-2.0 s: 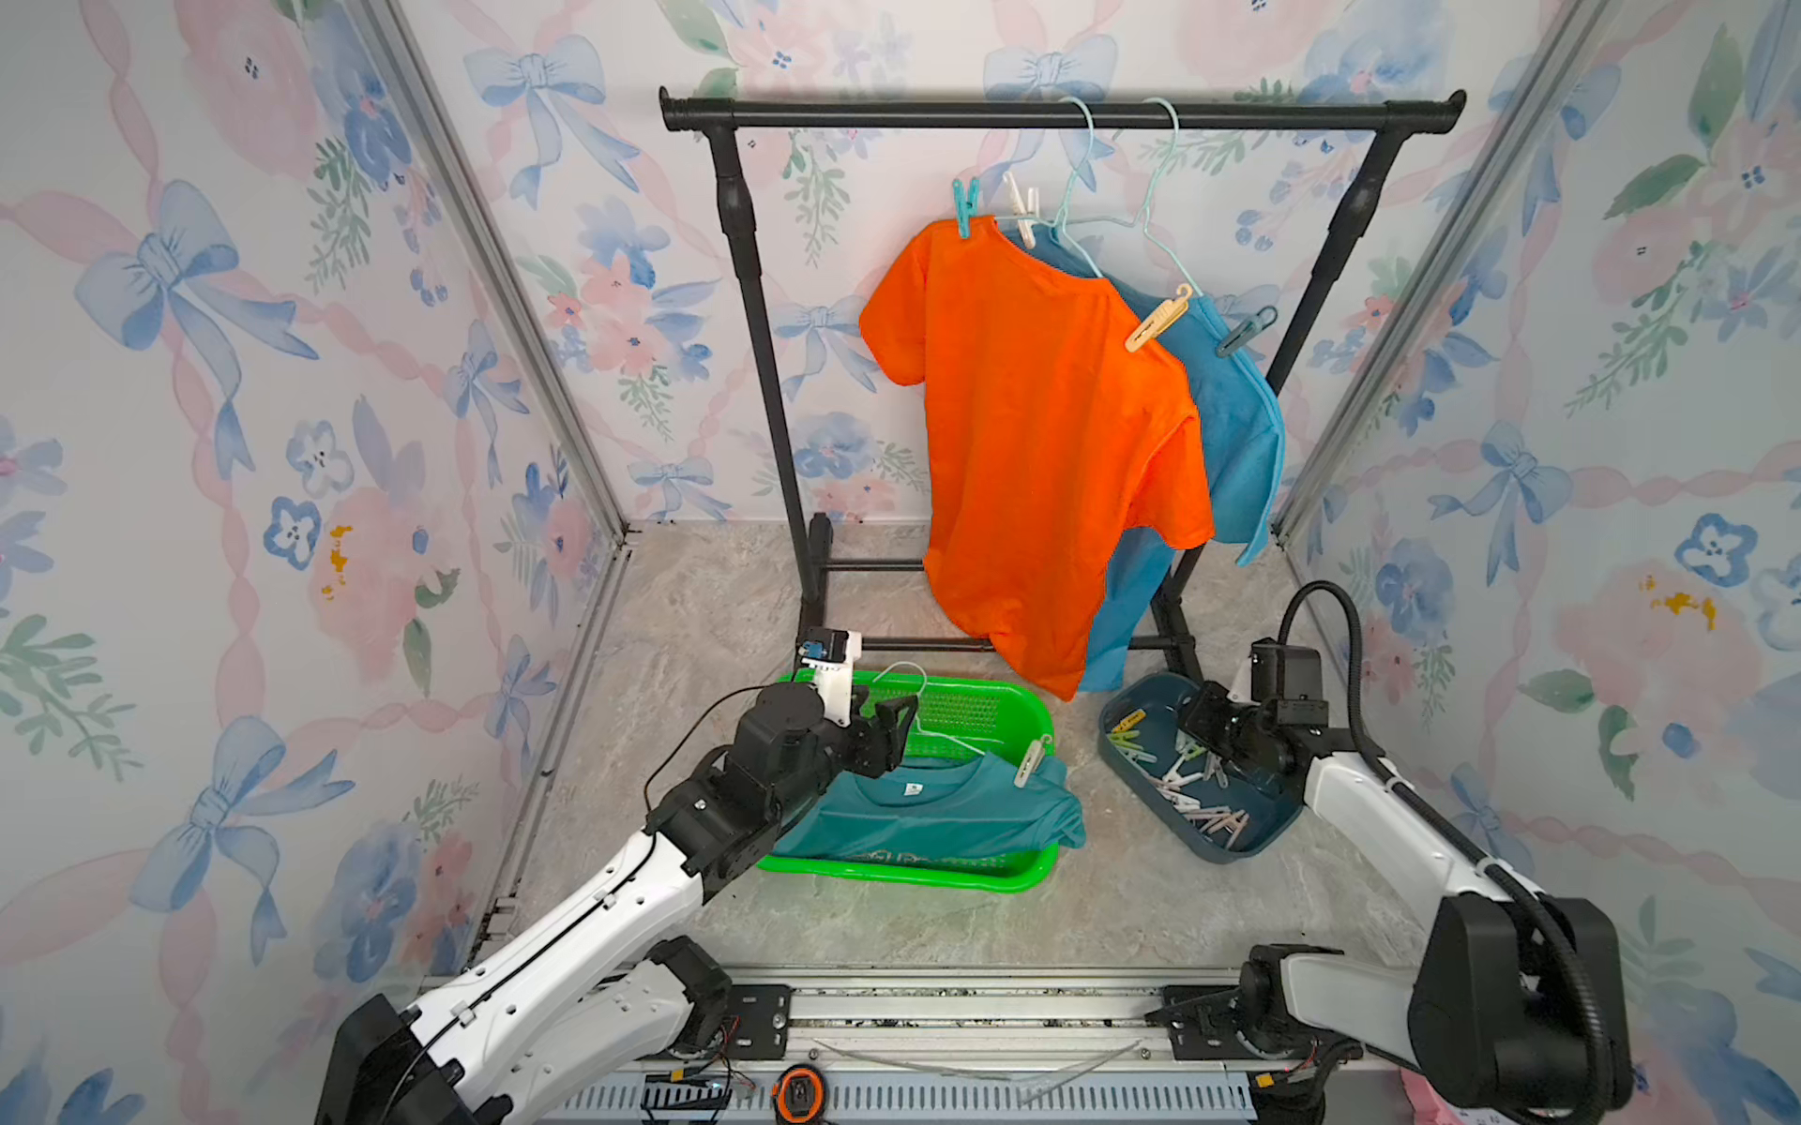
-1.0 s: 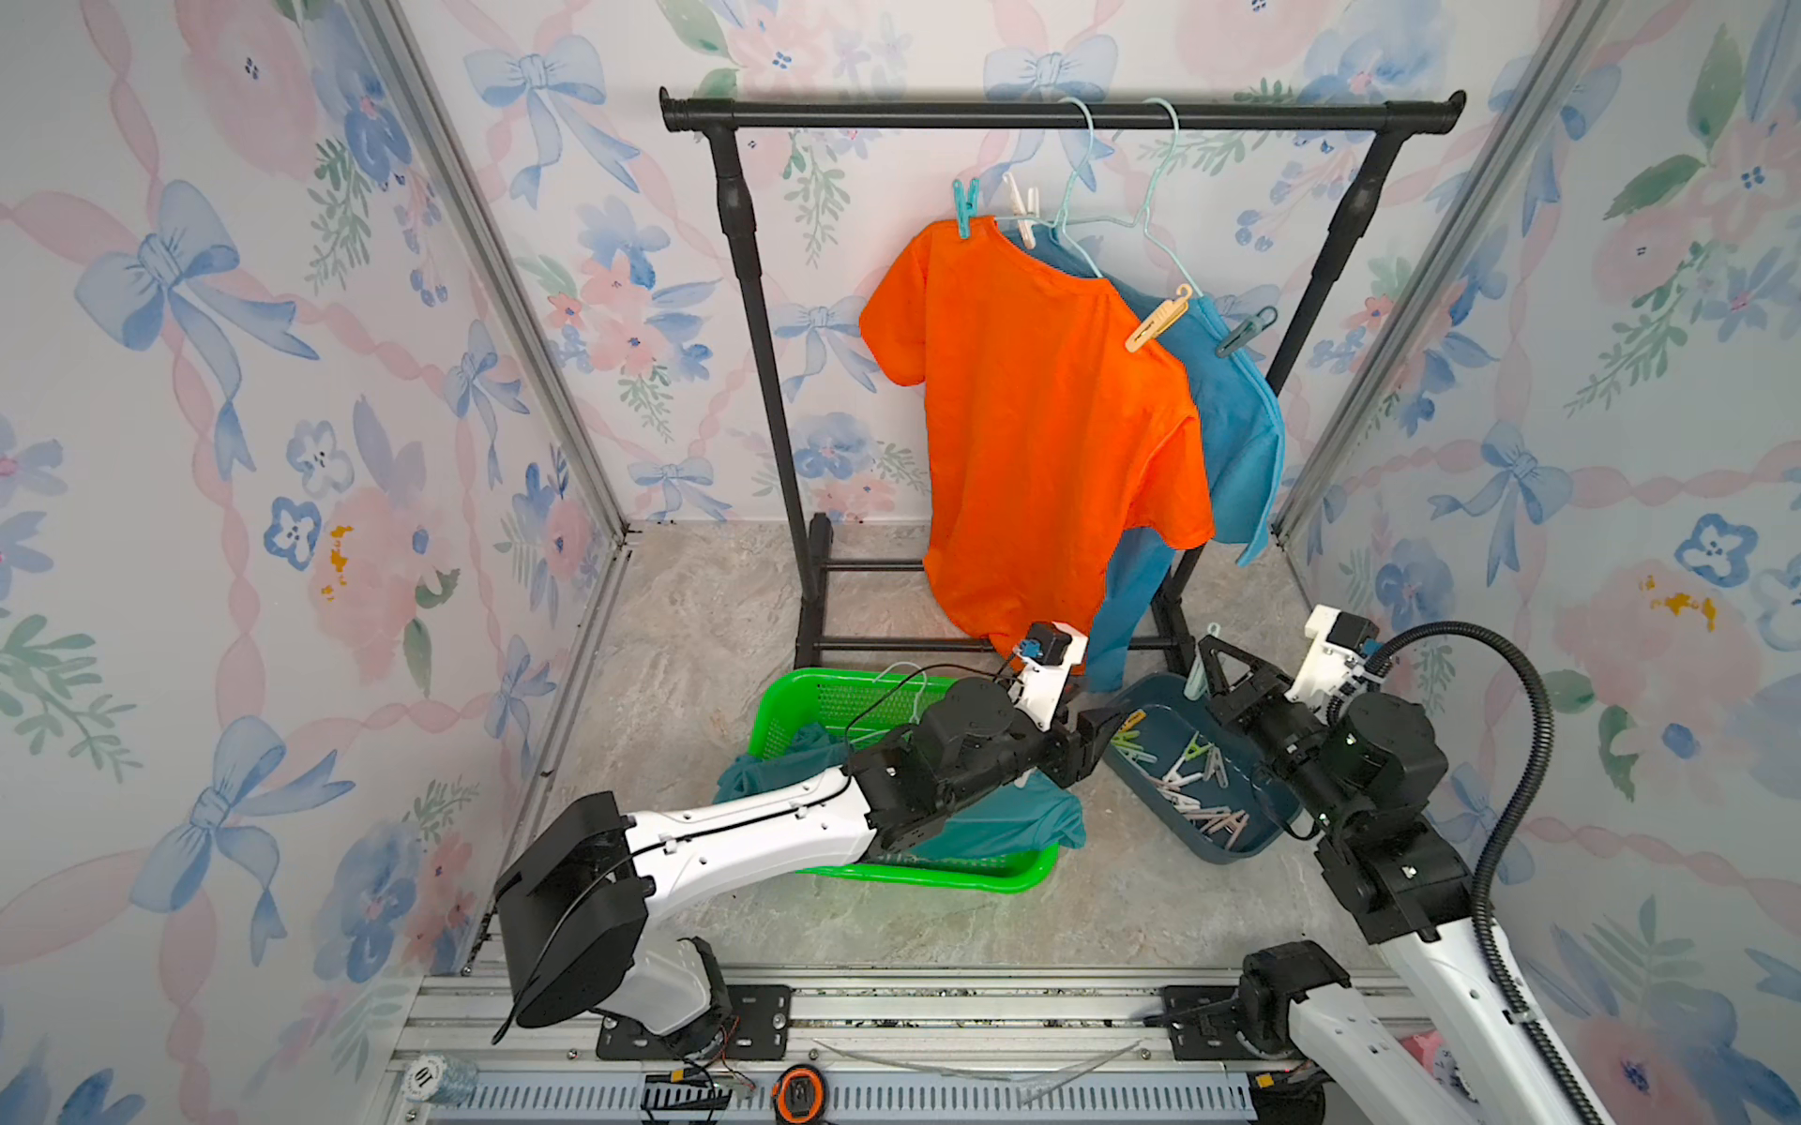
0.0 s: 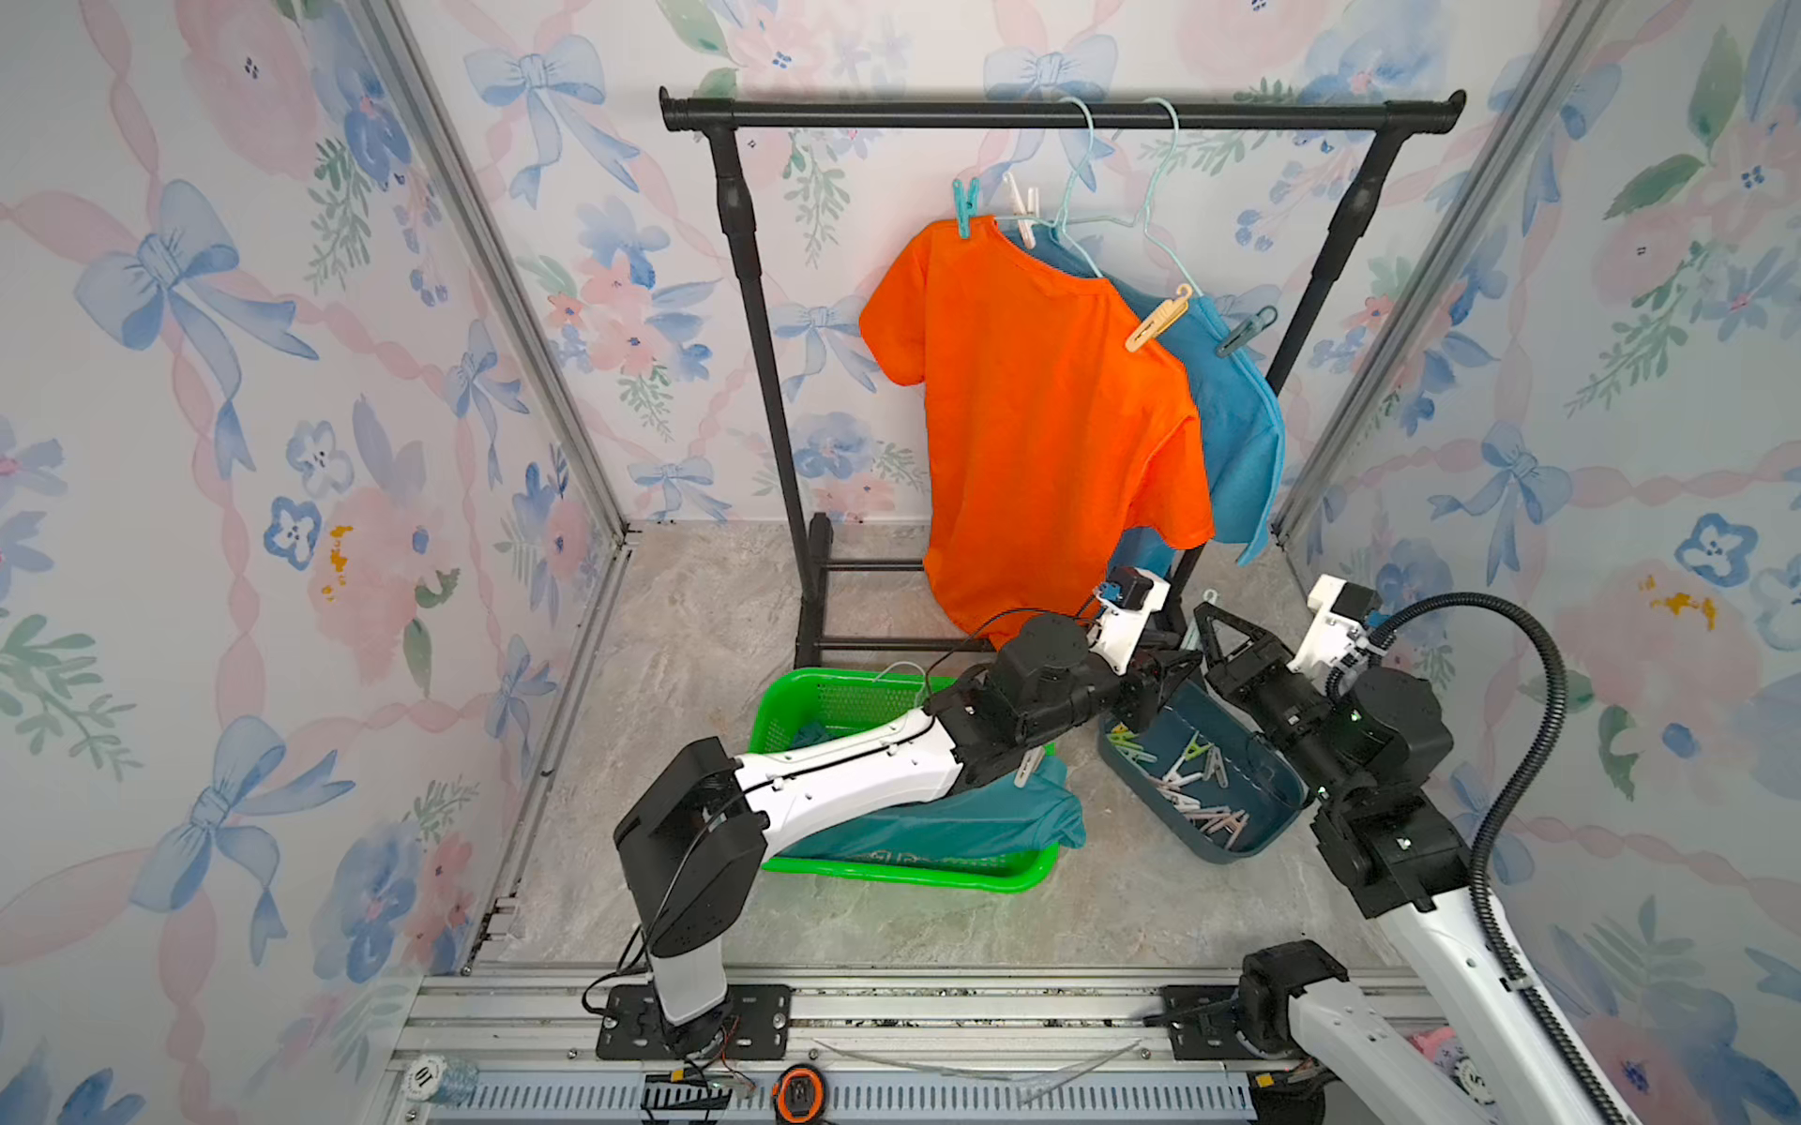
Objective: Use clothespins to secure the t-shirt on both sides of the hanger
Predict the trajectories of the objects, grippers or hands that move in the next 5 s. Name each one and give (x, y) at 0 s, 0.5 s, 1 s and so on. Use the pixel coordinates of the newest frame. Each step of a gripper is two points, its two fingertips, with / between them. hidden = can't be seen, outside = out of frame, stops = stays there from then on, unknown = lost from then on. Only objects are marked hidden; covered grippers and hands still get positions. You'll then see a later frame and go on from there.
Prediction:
mint green clothespin: (1196, 630) (1168, 622) (1093, 603) (1053, 613) (1041, 610) (1047, 610) (1047, 610) (1048, 603) (1055, 591) stops
robot's left gripper: (1176, 639)/(1199, 656) (1188, 639)/(1197, 646) (1086, 618)/(1096, 625) (1040, 632)/(1049, 639) (1036, 618)/(1045, 625) (1040, 623)/(1050, 630) (1042, 620)/(1052, 627) (1048, 605)/(1058, 612) (1050, 600)/(1060, 607) (1050, 602)/(1060, 609) (1022, 607)/(1054, 628)
robot's right gripper: (1200, 608)/(1201, 609) (1204, 608)/(1206, 610) (1176, 601)/(1205, 622) (1067, 607)/(1099, 617) (1036, 586)/(1063, 598) (1040, 577)/(1057, 588) (1033, 572)/(1053, 588) (1035, 575)/(1049, 588) (1039, 576)/(1049, 586) (1043, 576)/(1051, 585) (1055, 573)/(1062, 579)

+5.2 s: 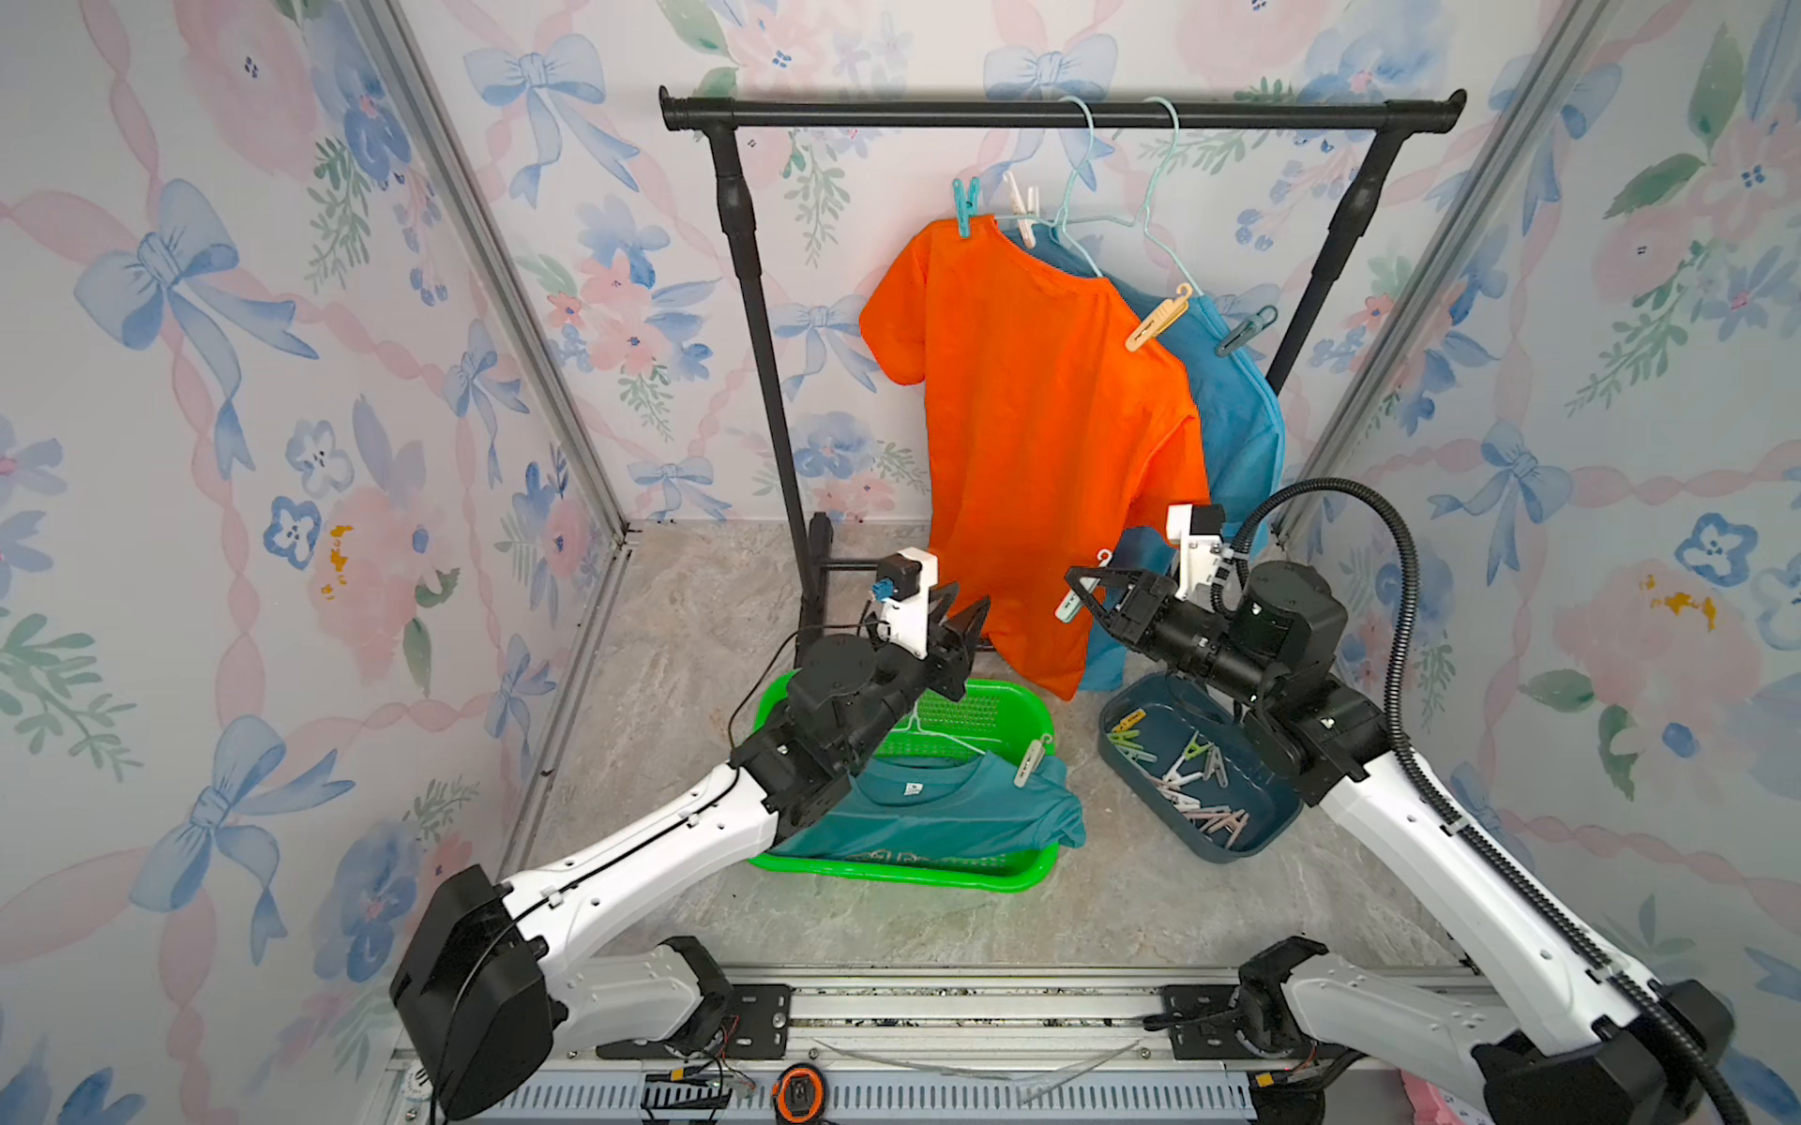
mint green clothespin: (1078, 593) (1072, 628) (1085, 644) (1094, 642) (1103, 632) (1112, 622) (1089, 607) (1019, 590) (926, 591) (888, 596) (885, 603)
teal t-shirt: (900, 807) (900, 807) (900, 807) (898, 799) (885, 757) (872, 714) (860, 696) (880, 702) stops
pale wire hanger: (912, 731) (912, 731) (912, 731) (903, 718) (863, 651) (822, 585) (754, 559) (772, 566) (794, 571) hidden hidden
pale pink clothespin: (1030, 759) (1030, 759) (1030, 759) (1021, 739) (976, 635) (931, 532) (822, 466) (805, 479) (821, 490) (836, 487) (835, 486)
robot's left gripper: (960, 590)/(990, 603) (859, 655)/(882, 655) (905, 713)/(927, 711) (929, 716)/(932, 715) (928, 668)/(930, 668) (814, 551)/(817, 550) (716, 520)/(718, 517) (757, 550)/(759, 547) (782, 537)/(783, 533) (797, 532)/(798, 529) (796, 531)/(797, 528)
robot's right gripper: (1071, 573)/(1077, 578) (1056, 616)/(1063, 619) (1079, 628)/(1085, 631) (1083, 625)/(1089, 628) (1090, 624)/(1096, 627) (1100, 604)/(1106, 606) (1086, 588)/(1091, 589) (1008, 568)/(1014, 569) (915, 566)/(921, 566) (872, 579)/(878, 579) (865, 598)/(872, 596)

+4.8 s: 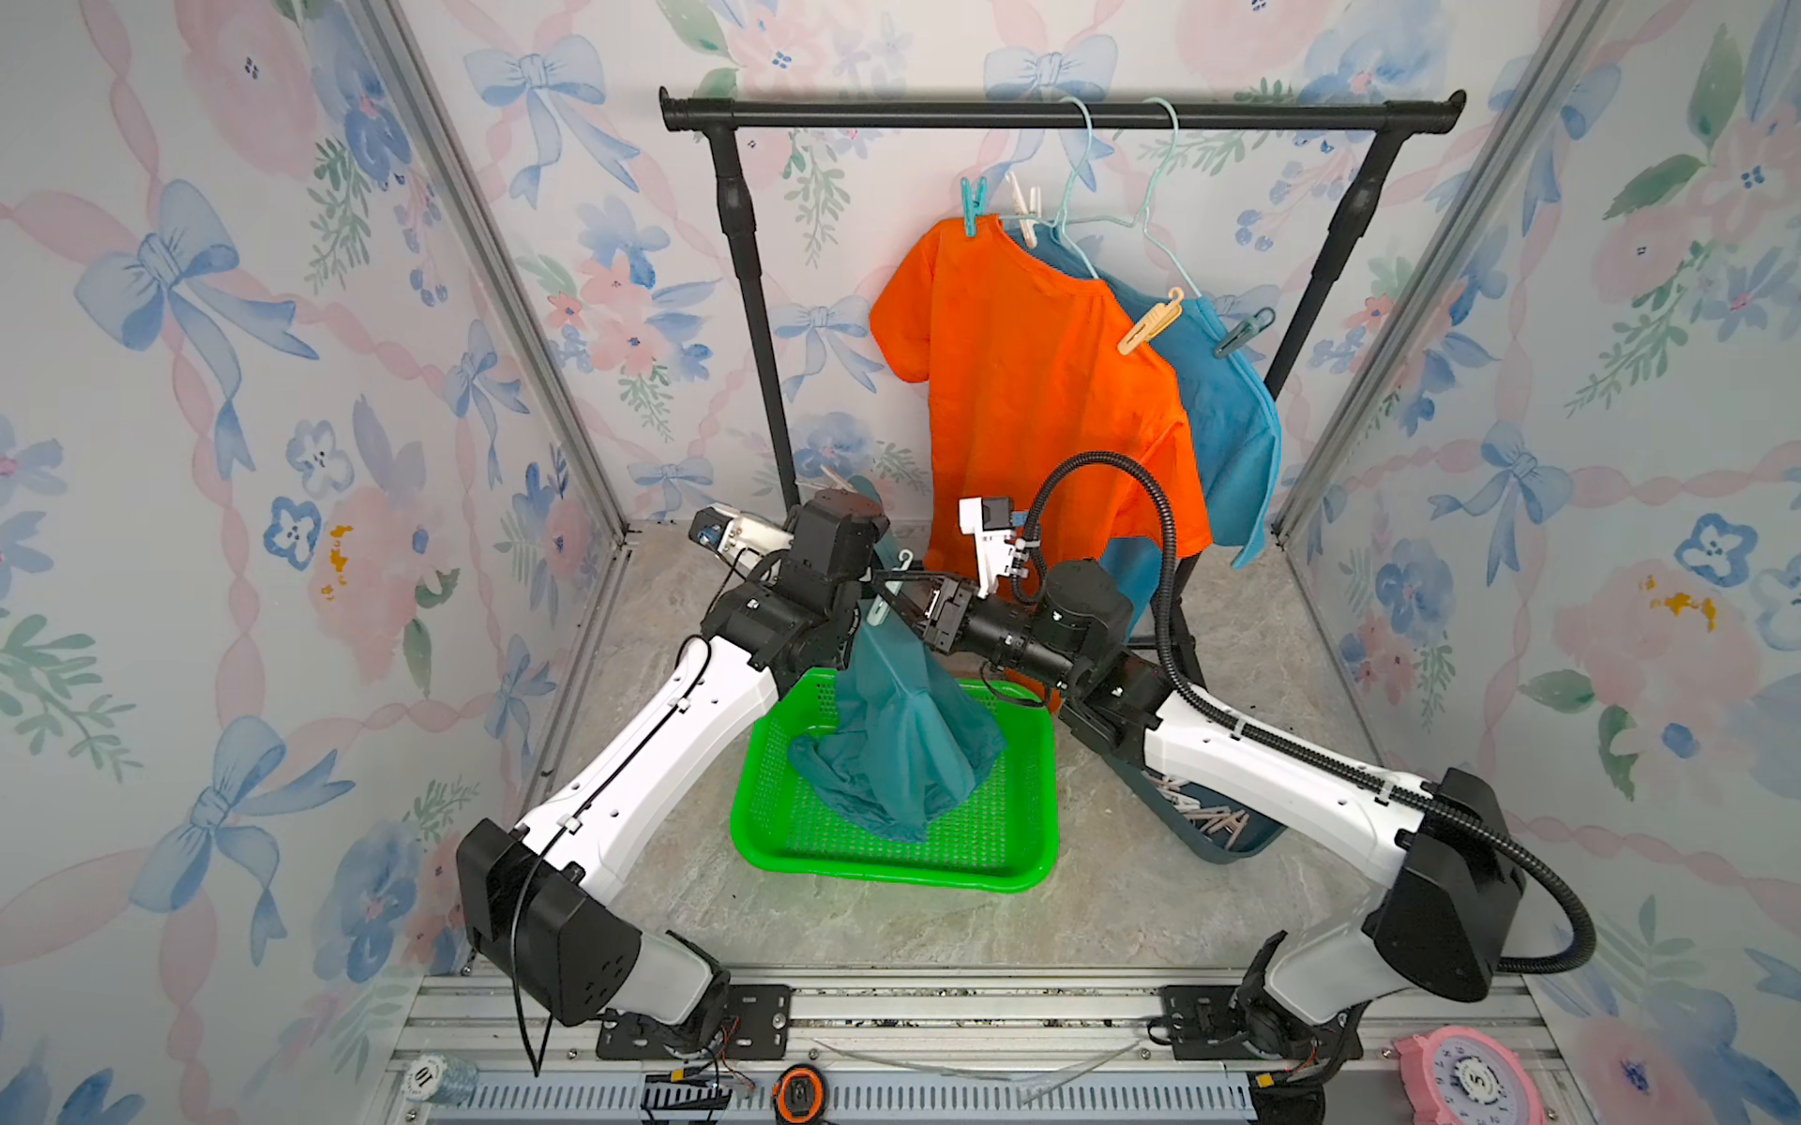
mint green clothespin: (886, 596) (882, 612) (885, 617) (878, 624) (889, 644) (886, 638) hidden hidden hidden (695, 655) (706, 622)
teal t-shirt: (886, 703) (886, 703) (886, 703) (886, 703) (886, 703) (886, 703) (885, 703) (881, 697) (875, 682) (868, 667) (878, 661)
pale pink clothespin: (836, 487) (834, 485) (832, 483) (827, 478) (827, 475) (827, 475) (831, 479) (859, 478) (922, 470) (986, 463) (1044, 472)
robot's left gripper: (796, 531)/(798, 528) (795, 531)/(796, 527) (794, 529)/(795, 526) (790, 524)/(792, 521) (787, 524)/(788, 521) (787, 524)/(788, 521) (787, 524)/(788, 521) (779, 523)/(782, 521) (795, 518)/(799, 518) (848, 485)/(852, 488) (889, 467)/(893, 471)
robot's right gripper: (874, 579)/(880, 578) (866, 602)/(874, 600) (878, 594)/(887, 590) (869, 609)/(879, 605) (880, 629)/(891, 624) (878, 622)/(889, 617) (857, 641)/(899, 620) (919, 653)/(960, 599) (1010, 579)/(1051, 522) (1040, 536)/(1066, 466) (1054, 536)/(1065, 475)

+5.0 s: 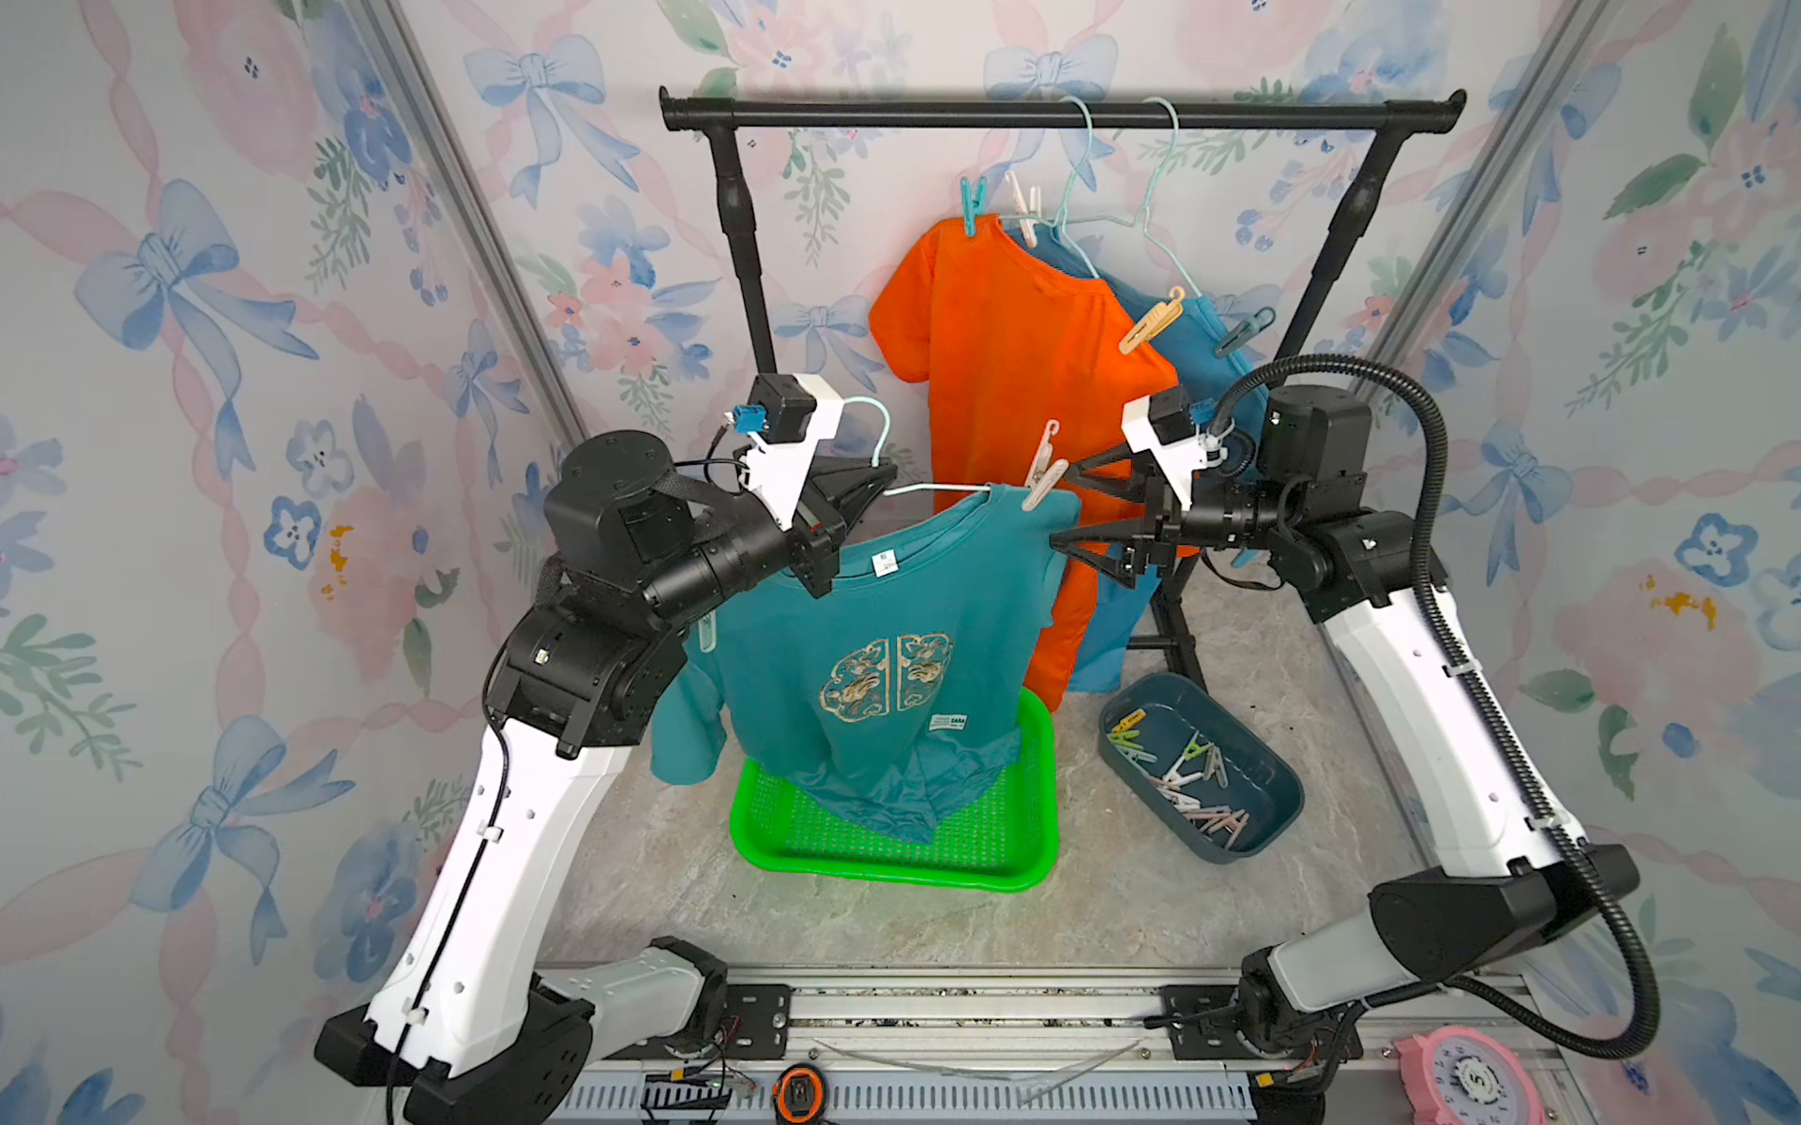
mint green clothespin: (706, 622) (701, 602) hidden hidden (764, 193) (799, 98) (855, 172) (822, 169) (814, 194) (808, 214) (809, 214)
teal t-shirt: (878, 661) (881, 658) (881, 652) (900, 599) (915, 459) (943, 399) (982, 422) (951, 402) (940, 421) (931, 436) (931, 436)
pale wire hanger: (875, 512) (881, 498) (878, 472) (899, 405) (945, 223) (982, 143) (1010, 205) (957, 202) (940, 220) (926, 233) (926, 233)
pale pink clothespin: (1044, 472) (1061, 470) (1067, 481) (1084, 464) (1151, 368) (1171, 301) (1168, 337) (1092, 309) (1078, 327) (1066, 341) (1065, 342)
robot's left gripper: (889, 467)/(893, 471) (897, 452)/(900, 456) (871, 411)/(912, 454) (771, 373)/(864, 445) (732, 485)/(823, 566) (731, 575)/(815, 637) (739, 589)/(820, 643) (739, 595)/(820, 646) (740, 598)/(820, 635) (705, 620)/(789, 618) (653, 680)/(726, 655)
robot's right gripper: (1054, 536)/(1066, 475) (1050, 521)/(1052, 498) (1046, 522)/(1046, 520) (1048, 520)/(1049, 519) (1122, 395)/(1124, 393) (1131, 339)/(1132, 338) (1132, 373)/(1134, 372) (1064, 348)/(1065, 347) (1026, 395)/(1055, 383) (1103, 494)/(1164, 469) (1195, 671)/(1265, 687)

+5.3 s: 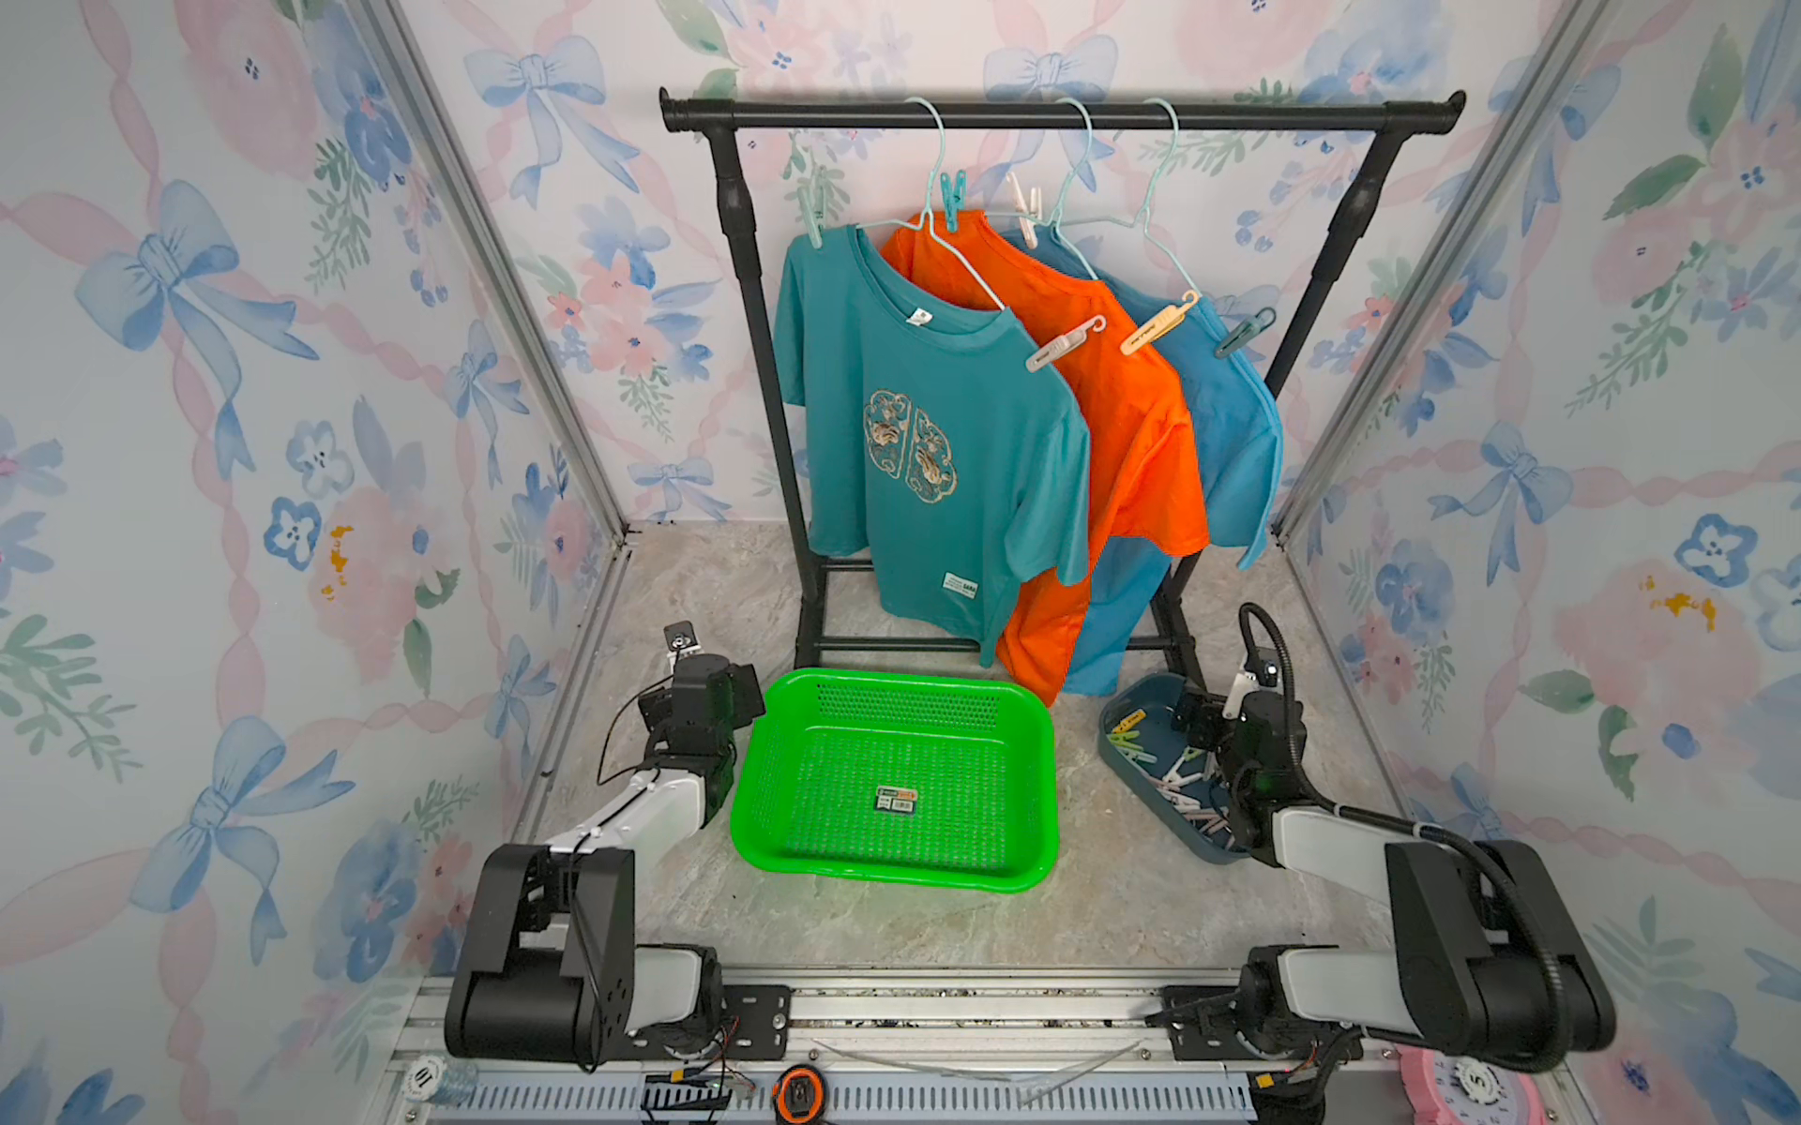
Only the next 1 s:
green plastic basket: (895, 779) (925, 788) (943, 793)
robot's left gripper: (666, 691)/(736, 672) (673, 687)/(741, 673) (693, 700)/(764, 696)

